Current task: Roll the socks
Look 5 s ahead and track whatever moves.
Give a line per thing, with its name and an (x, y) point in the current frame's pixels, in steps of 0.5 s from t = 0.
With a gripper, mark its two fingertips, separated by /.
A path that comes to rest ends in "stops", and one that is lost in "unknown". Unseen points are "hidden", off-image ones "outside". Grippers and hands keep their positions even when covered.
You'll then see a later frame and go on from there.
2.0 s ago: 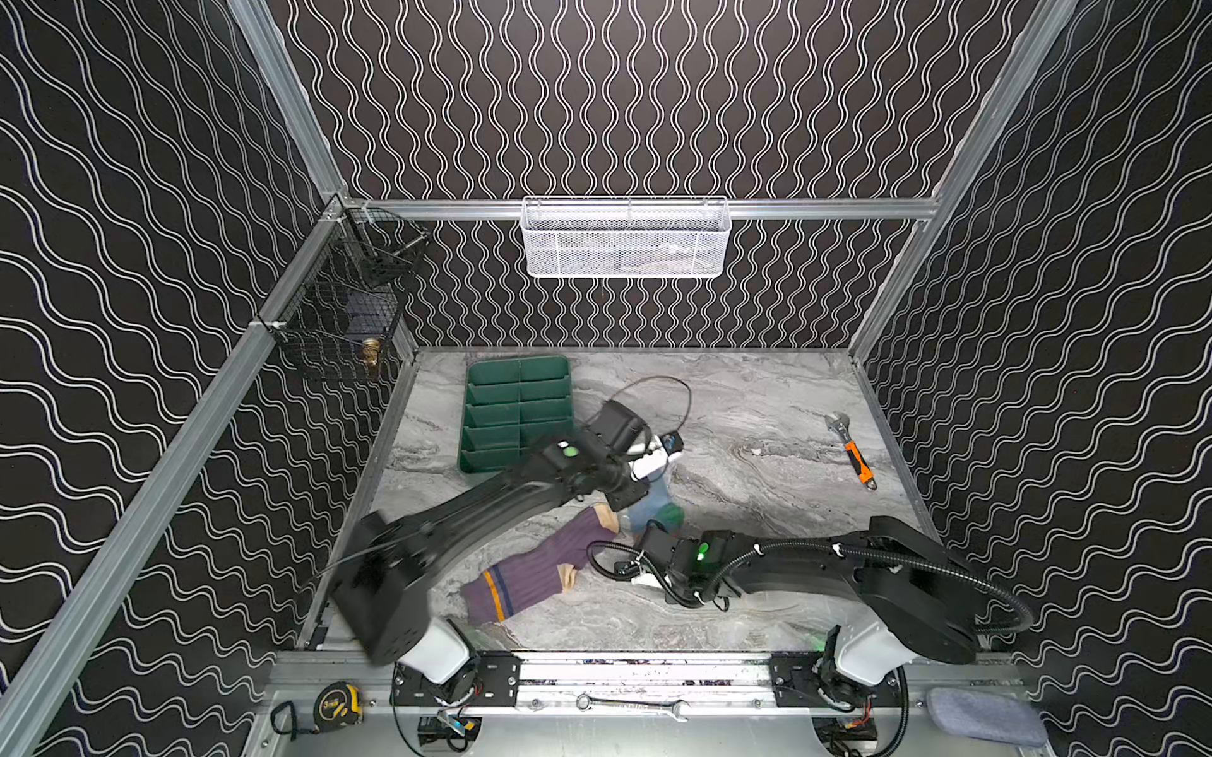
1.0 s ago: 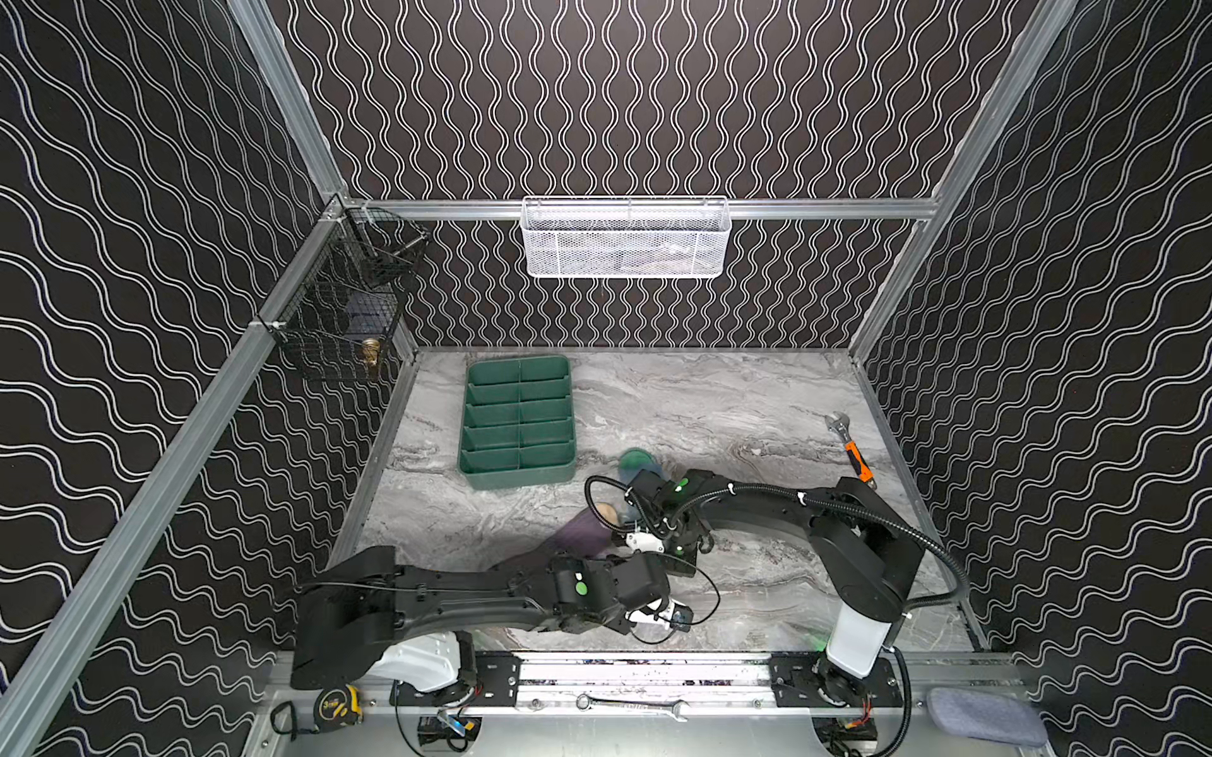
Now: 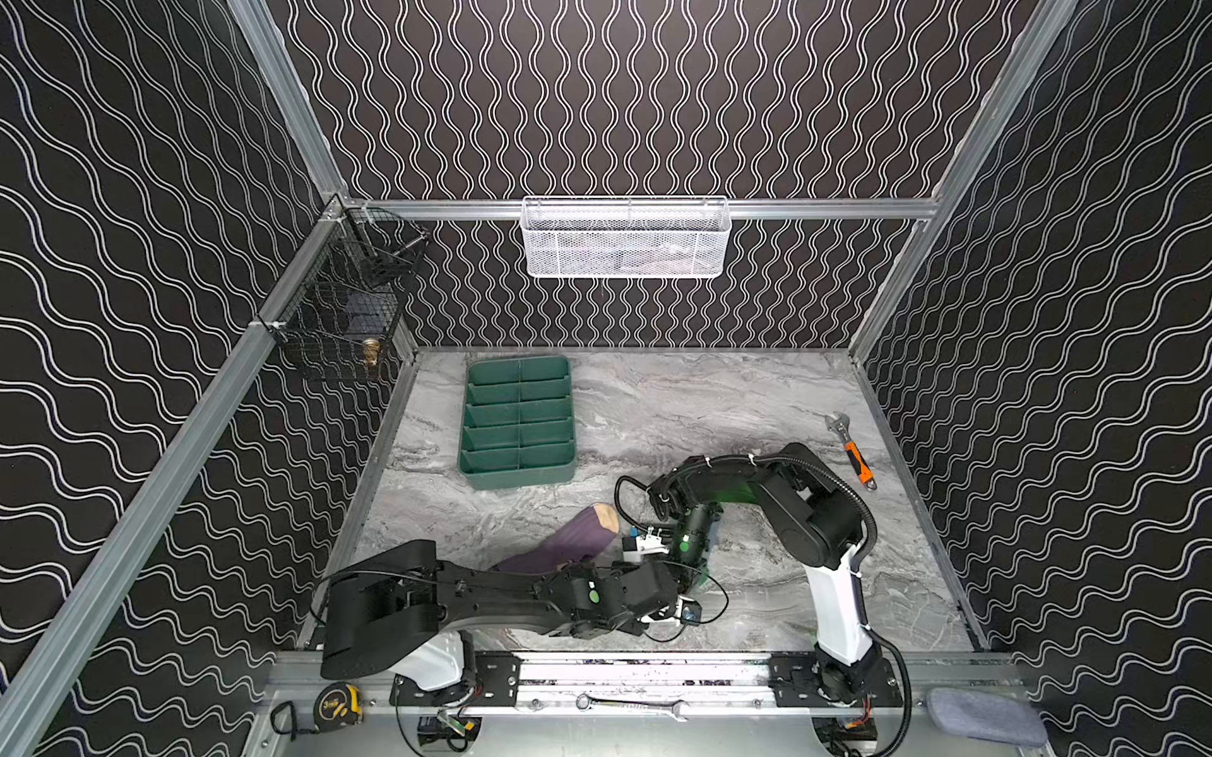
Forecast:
blue sock with green toe: (661, 549) (661, 549) (661, 549) (661, 549) (674, 526) stops
left gripper: (689, 575)/(682, 592) (685, 577)/(678, 594) (691, 574)/(683, 591) (693, 573)/(686, 590) (699, 566)/(687, 590) (667, 583)/(648, 590) (671, 577)/(657, 584) (675, 572)/(667, 578) (675, 572)/(667, 578) (664, 543)/(649, 549) (654, 535)/(633, 551)
right gripper: (676, 577)/(697, 581) (675, 577)/(695, 581) (676, 576)/(696, 580) (676, 575)/(697, 579) (697, 558)/(720, 562) (731, 473)/(750, 502) (715, 526)/(736, 541) (699, 575)/(722, 577) (682, 571)/(705, 569) (674, 565)/(697, 565) (676, 563)/(699, 565)

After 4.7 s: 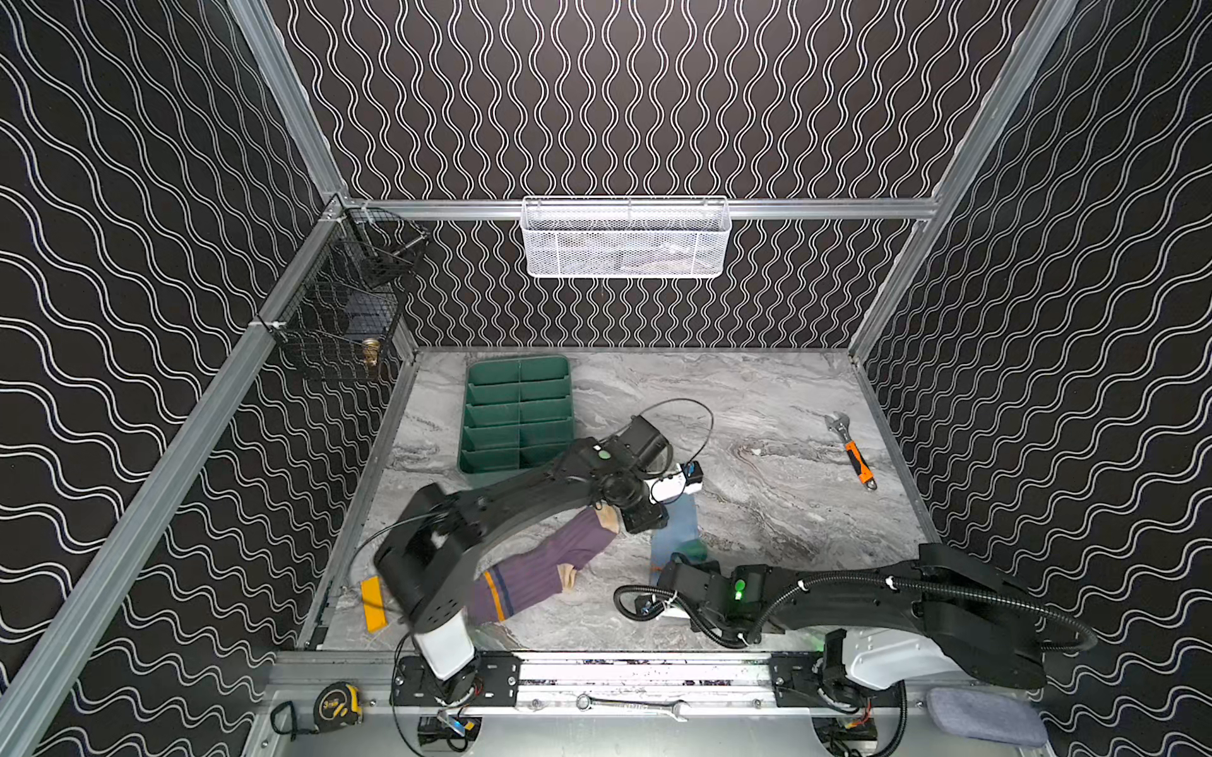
left gripper: (659, 524)/(638, 534) (650, 541)/(629, 563) (642, 559)/(619, 592) (664, 567)/(641, 600) (668, 569)/(647, 598) (671, 570)/(649, 595) (665, 583)/(636, 589) (667, 565)/(654, 576) (670, 569)/(661, 577) (669, 565)/(659, 573) (663, 546)/(650, 555)
right gripper: (672, 562)/(695, 564) (678, 563)/(702, 566) (684, 564)/(709, 567) (687, 564)/(710, 568) (688, 563)/(711, 567) (702, 542)/(725, 551) (729, 462)/(752, 498) (736, 464)/(773, 434) (694, 551)/(721, 550) (672, 551)/(695, 544) (672, 550)/(693, 542)

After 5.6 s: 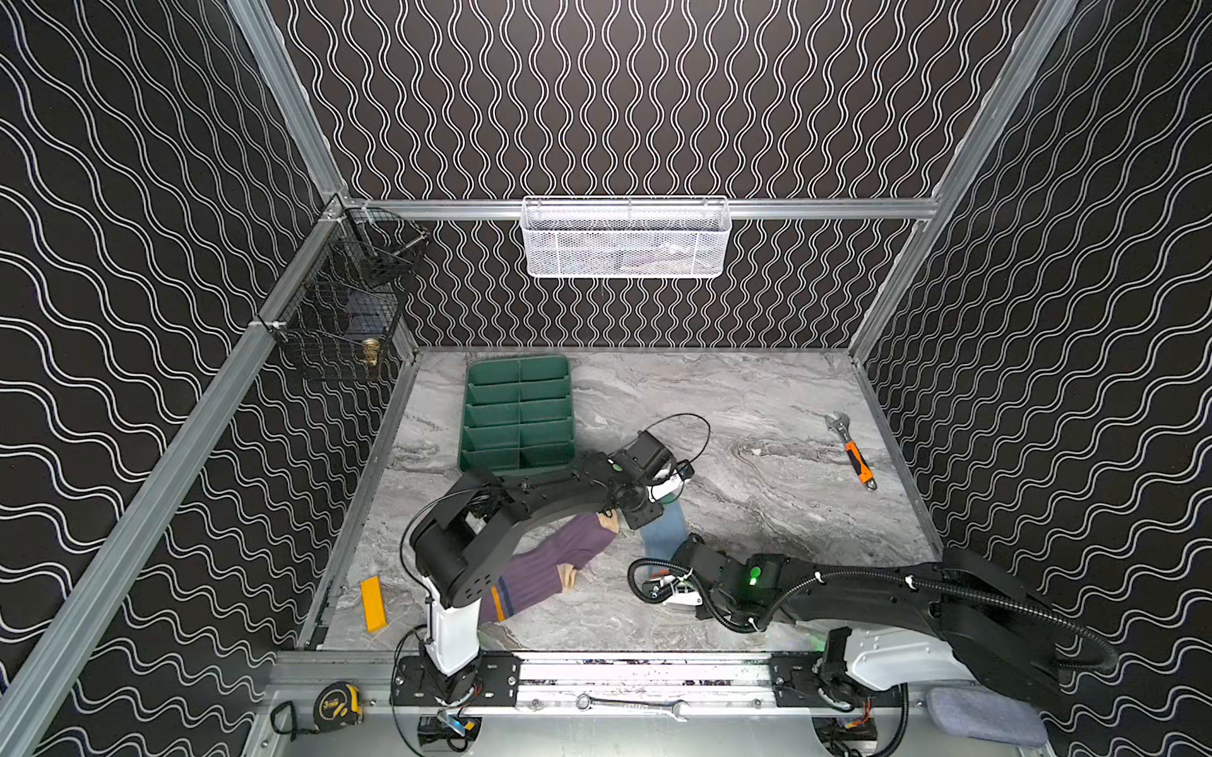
left gripper: (655, 519)/(636, 530) (682, 517)/(665, 528) (676, 511)/(657, 520) (608, 431)/(595, 467) (640, 523)/(630, 558) (673, 574)/(665, 595) (692, 574)/(682, 592) (685, 579)/(668, 594) (670, 585)/(645, 590) (679, 573)/(662, 581) (682, 571)/(673, 580)
right gripper: (676, 553)/(695, 541) (687, 607)/(716, 609) (691, 602)/(723, 604) (689, 594)/(722, 596) (679, 582)/(709, 584) (675, 580)/(703, 582) (680, 578)/(707, 580) (698, 551)/(721, 562) (736, 490)/(768, 497) (740, 499)/(787, 472) (696, 545)/(728, 517)

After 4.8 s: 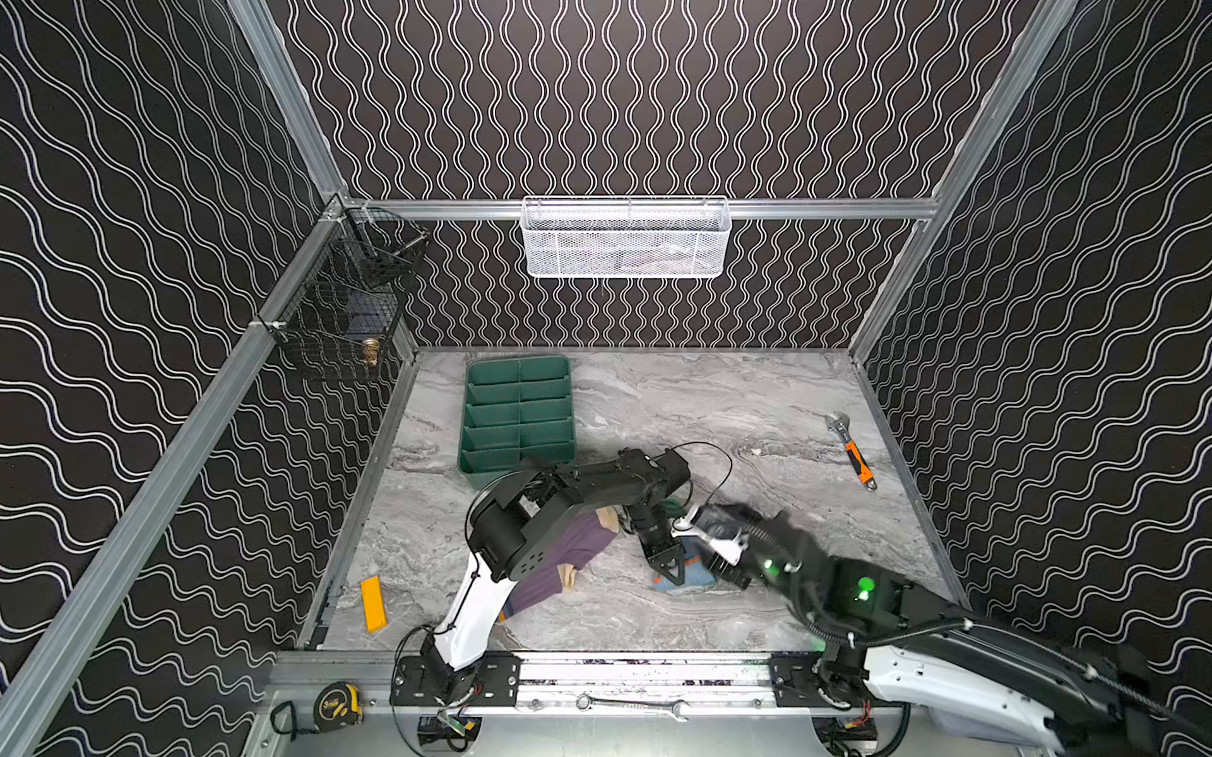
blue sock with green toe: (684, 551) (687, 552) (691, 553) (693, 558) (688, 558) (682, 558) (675, 559) (667, 561) stops
left gripper: (684, 573)/(674, 583) (679, 568)/(670, 577) (678, 564)/(668, 572) (680, 572)/(671, 579) (682, 572)/(672, 579) (679, 567)/(669, 575) (664, 547)/(646, 560) (630, 527)/(610, 556) (629, 537)/(614, 570) (670, 570)/(661, 592) (689, 569)/(677, 590)
right gripper: (697, 543)/(731, 509) (695, 547)/(725, 529) (696, 545)/(725, 544) (703, 556)/(727, 557) (701, 559)/(724, 560) (685, 571)/(709, 568) (682, 572)/(707, 573) (682, 585)/(711, 587) (679, 587)/(709, 590) (674, 578)/(701, 580) (683, 575)/(708, 577)

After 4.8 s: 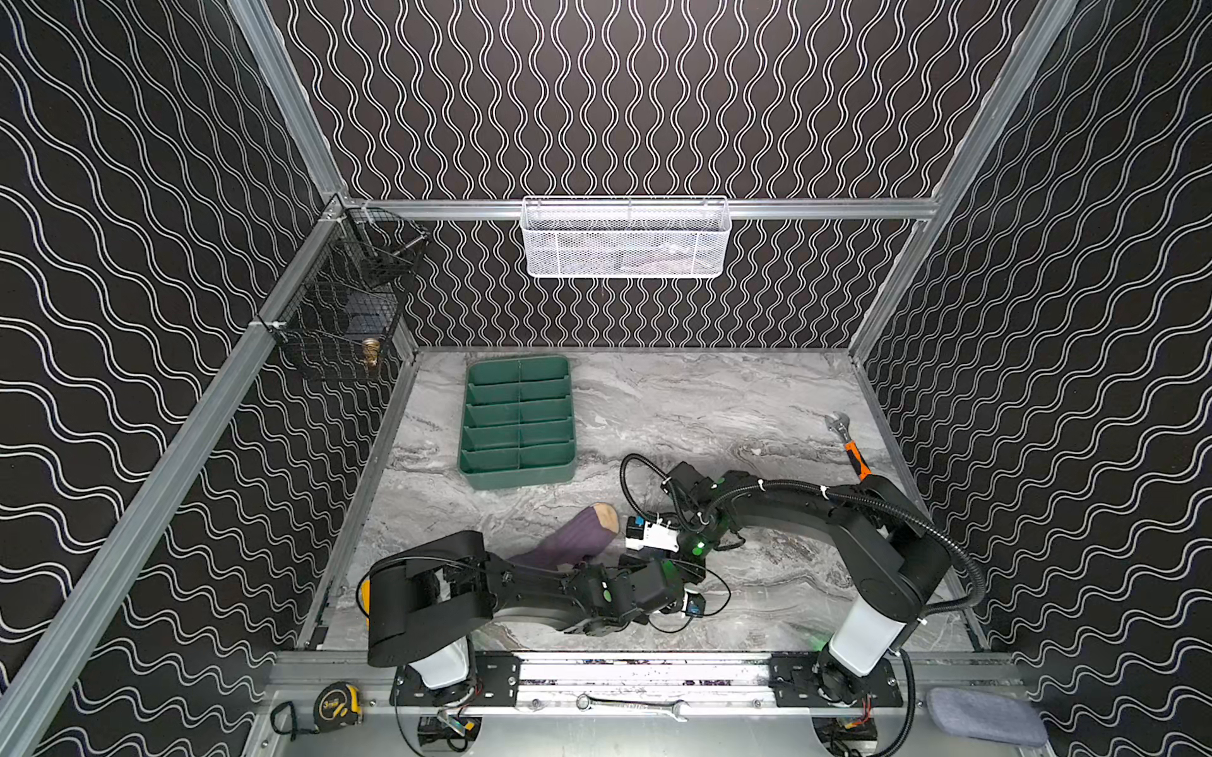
left gripper: (686, 572)/(676, 590) (693, 566)/(678, 589) (685, 562)/(672, 579) (678, 558)/(667, 572) (673, 557)/(661, 567) (666, 555)/(655, 564) (646, 543)/(629, 554) (608, 499)/(591, 531) (628, 533)/(617, 566) (664, 575)/(656, 598) (682, 578)/(672, 598)
right gripper: (674, 577)/(701, 579) (695, 572)/(720, 573) (709, 581)/(723, 542) (722, 572)/(714, 534) (684, 558)/(699, 541) (667, 553)/(688, 545) (667, 554)/(687, 543) (679, 579)/(706, 576) (683, 585)/(714, 589) stops

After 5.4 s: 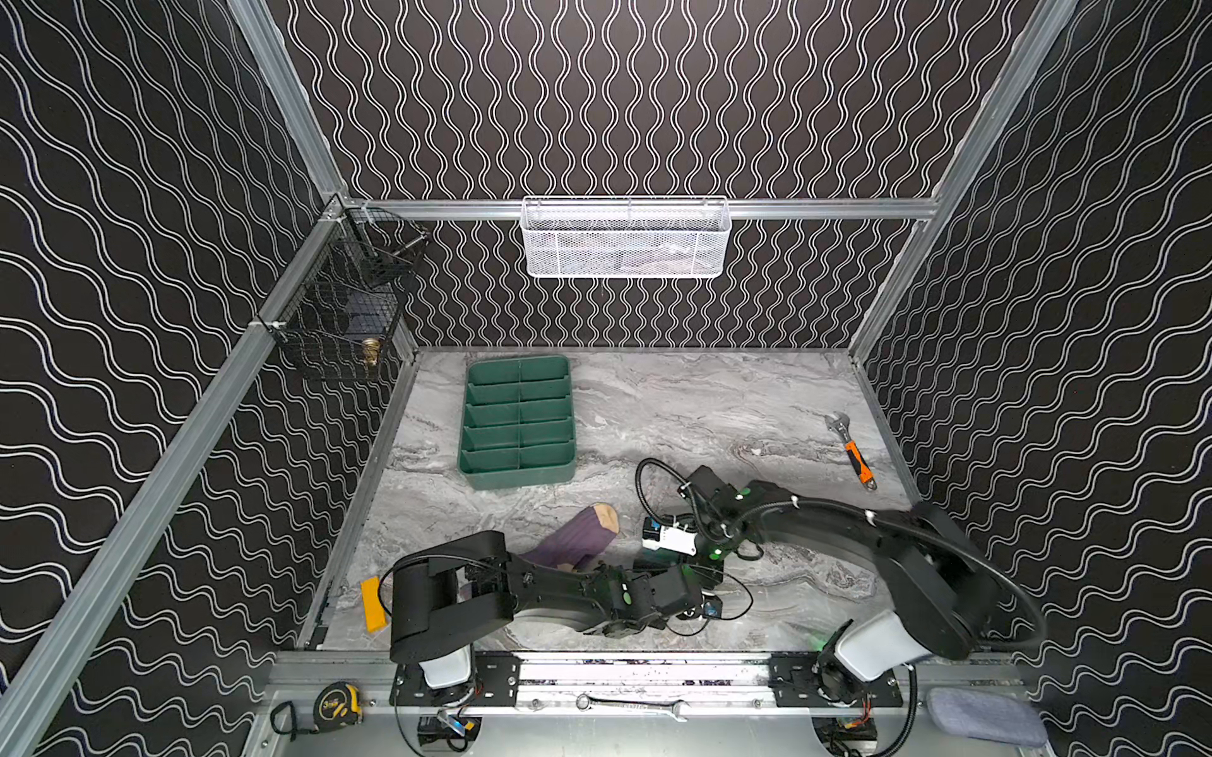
blue sock with green toe: (665, 566) (670, 561) (672, 563) (667, 574) (664, 575) (667, 574) (670, 570) (673, 563) (676, 555) (687, 547) (710, 537)
left gripper: (697, 581)/(686, 598) (687, 570)/(673, 583) (679, 566)/(664, 578) (674, 573)/(661, 587) (659, 547)/(650, 568) (625, 466)/(630, 512) (616, 437)/(626, 492) (647, 483)/(647, 525) (678, 529)/(669, 558) (697, 552)/(678, 570) (697, 541)/(669, 553)
right gripper: (691, 579)/(718, 581) (718, 550)/(740, 516) (721, 538)/(742, 500) (685, 559)/(710, 556) (679, 572)/(705, 568) (687, 583)/(718, 584) (691, 586)/(724, 590) (690, 575)/(721, 579) (690, 565)/(718, 569) (708, 530)/(733, 545) (754, 460)/(776, 503)

